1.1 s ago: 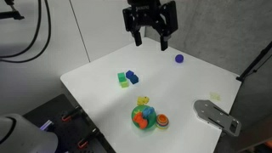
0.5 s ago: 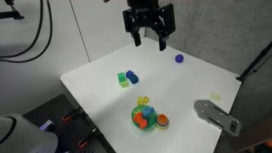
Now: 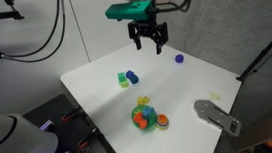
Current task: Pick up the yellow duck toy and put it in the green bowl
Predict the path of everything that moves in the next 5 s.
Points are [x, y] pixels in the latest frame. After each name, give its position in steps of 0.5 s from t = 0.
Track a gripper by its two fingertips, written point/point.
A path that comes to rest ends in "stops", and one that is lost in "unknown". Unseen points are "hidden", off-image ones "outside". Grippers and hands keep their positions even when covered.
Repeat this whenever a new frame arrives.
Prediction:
yellow duck toy: [143, 101] [143, 101] [143, 101] [143, 101] [143, 101] [143, 101] [143, 101] [143, 101] [143, 100] [143, 97] [144, 93]
gripper: [158, 54]/[140, 50] [154, 68]/[139, 63] [148, 84]/[138, 76] [145, 89]/[136, 81] [142, 91]/[134, 82] [144, 96]/[137, 87] [144, 100]/[138, 92] [144, 102]/[138, 94] [144, 103]/[139, 97] [145, 99]/[141, 96] [146, 95]/[144, 94]

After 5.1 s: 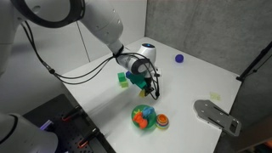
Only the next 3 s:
yellow duck toy: [144, 93] [140, 99] [138, 106] [137, 108] stops
gripper: [146, 96]/[144, 94] [142, 102]/[140, 100] [140, 110]/[138, 108] [141, 112]/[136, 107] [145, 108]/[136, 99] [146, 96]/[137, 88] [141, 81]/[132, 72]

